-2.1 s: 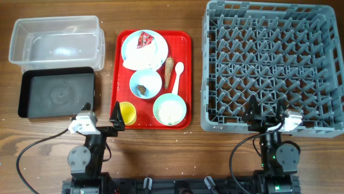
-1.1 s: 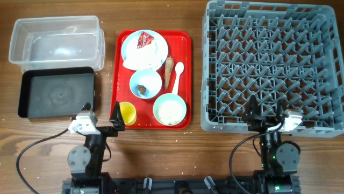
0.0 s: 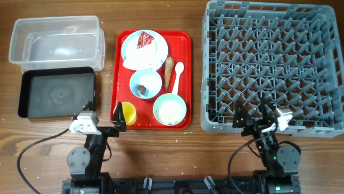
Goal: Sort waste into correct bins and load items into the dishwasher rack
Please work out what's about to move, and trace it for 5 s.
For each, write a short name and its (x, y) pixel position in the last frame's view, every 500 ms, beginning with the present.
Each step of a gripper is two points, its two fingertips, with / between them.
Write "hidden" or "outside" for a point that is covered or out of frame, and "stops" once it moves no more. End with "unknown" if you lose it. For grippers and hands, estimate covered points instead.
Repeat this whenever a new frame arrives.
red wrapper: (145, 40) (145, 40) (145, 40) (145, 40) (145, 40) (145, 40) (143, 38) (125, 31) hidden (64, 39) (64, 39)
crumpled white napkin: (142, 57) (142, 57) (142, 57) (142, 57) (142, 57) (142, 57) (139, 49) (113, 32) (74, 42) (75, 48) (75, 48)
robot's left gripper: (92, 101)/(119, 102) (87, 85)/(118, 89) (102, 25)/(132, 31) (115, 23)/(142, 27) (130, 43)/(150, 50) (140, 52)/(149, 56) (144, 50)/(144, 50) (105, 20)/(105, 20) (58, 39)/(80, 28) (78, 37)/(101, 25) (112, 61)/(137, 53)
robot's right gripper: (238, 101)/(261, 98) (240, 96)/(270, 88) (245, 88)/(276, 82) (245, 89)/(276, 84) (242, 88)/(273, 84) (236, 90)/(263, 88) (235, 88)/(262, 88) (235, 88)/(261, 88) (234, 87)/(260, 87) (234, 81)/(260, 84) (234, 82)/(259, 86)

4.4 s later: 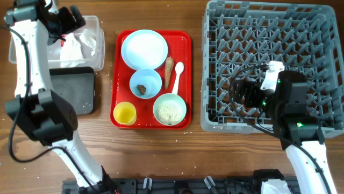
light blue bowl: (146, 84) (146, 84) (146, 84) (145, 83) (144, 83) (144, 83) (126, 75) (67, 84) (51, 77) (72, 70) (93, 63)
brown food scrap: (141, 89) (141, 89) (141, 89) (141, 89) (140, 89) (140, 89) (122, 81) hidden hidden hidden (56, 105)
robot's left gripper: (63, 34)/(86, 21) (112, 56)/(137, 48) (120, 62)/(147, 56) (149, 69)/(169, 68) (154, 80)/(163, 80) (158, 82)/(159, 82) (142, 70)/(142, 70) (67, 72)/(67, 72) (39, 68)/(39, 68) (34, 64)/(34, 64) (88, 49)/(88, 49)
robot's right gripper: (234, 82)/(260, 85) (234, 82)/(259, 86) (234, 84)/(259, 88) (234, 84)/(259, 89) (234, 84)/(259, 89) (234, 86)/(259, 91) stops

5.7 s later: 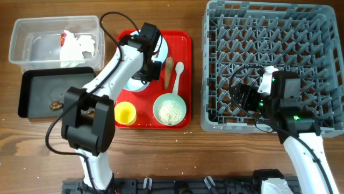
light blue bowl: (135, 77) (131, 80) stops
green bowl: (170, 109) (170, 109) (168, 107) (165, 102) (156, 99) (109, 89) (74, 80) (68, 74) (66, 73) (89, 69) (140, 79)
white rice: (169, 113) (169, 113) (168, 110) (165, 106) (156, 103) (105, 93) (71, 90) (70, 96) stops
robot's left gripper: (149, 78)/(149, 78) (147, 77)/(162, 78) (180, 100)/(192, 102) (180, 105)/(180, 105) (176, 97)/(176, 97) (112, 72)/(112, 72) (72, 74)/(72, 74) (58, 65)/(58, 65) (53, 65)/(53, 65) (77, 60)/(77, 60) (162, 78)/(162, 78)

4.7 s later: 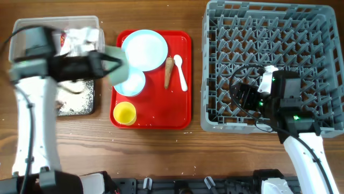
green bowl: (117, 65) (160, 92) (168, 104) stops
brownish carrot: (168, 72) hidden (168, 72) (168, 72) (168, 72) (166, 67) (123, 69) (62, 84) (67, 94) stops
robot's left gripper: (125, 63)/(125, 63) (175, 95)/(175, 95) (175, 106)/(185, 110) (165, 77)/(182, 80) (165, 71)/(177, 73) (171, 71)/(172, 72) (117, 47)/(119, 47) (53, 88)/(53, 86) (60, 99)/(61, 91) (61, 99)/(65, 84) (66, 84)/(76, 70)
robot's right gripper: (232, 89)/(256, 94) (232, 89)/(256, 94) (232, 89)/(256, 94) (232, 89)/(256, 94) (232, 89)/(256, 94) (232, 89)/(256, 94) (232, 89)/(256, 94) (232, 89)/(256, 94) (232, 89)/(256, 94) (229, 85)/(253, 89) (187, 84)/(208, 79)

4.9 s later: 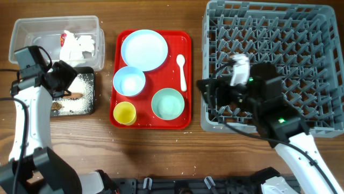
yellow cup: (125, 113) (125, 113) (125, 113) (125, 113) (125, 113) (125, 113) (125, 113) (127, 107) (140, 86) (139, 73) (137, 70)
robot's left gripper: (65, 86)/(75, 71) (74, 68)/(90, 58) (66, 71)/(91, 55) (79, 97)/(103, 81) (73, 96)/(98, 80) (83, 102)/(103, 89) (110, 116)/(122, 110) (114, 111)/(114, 111) (135, 90)/(135, 90) (134, 76)/(134, 75) (133, 74)/(133, 74)
robot's right gripper: (198, 82)/(219, 79) (162, 83)/(187, 78) (128, 95)/(152, 85) (134, 96)/(155, 89) (135, 99)/(153, 94) (133, 99)/(151, 96) (136, 95)/(155, 92) (137, 96)/(155, 93) (154, 73)/(171, 68) (155, 77)/(162, 64) (151, 77)/(152, 60)

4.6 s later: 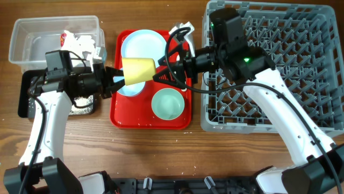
yellow cup: (138, 71) (137, 70) (136, 69) (135, 67) (147, 63) (160, 58) (188, 65) (213, 80) (218, 95) (222, 109) (219, 110)
robot's left gripper: (133, 75)/(133, 75) (133, 74)/(133, 74) (134, 75)/(134, 74) (133, 72)/(133, 72) (134, 73)/(133, 70) (134, 73)/(133, 69) (120, 79)/(124, 72) (107, 84)/(113, 76) (105, 86)/(112, 78) stops
robot's right gripper: (155, 79)/(159, 63) (152, 79)/(150, 60) (144, 79)/(141, 64) (141, 77)/(140, 62) (139, 77)/(138, 64) (158, 64)/(161, 56) (188, 63)/(202, 60) (218, 86)/(237, 86) (224, 98)/(243, 99) (218, 107)/(236, 108) (212, 101)/(236, 102)

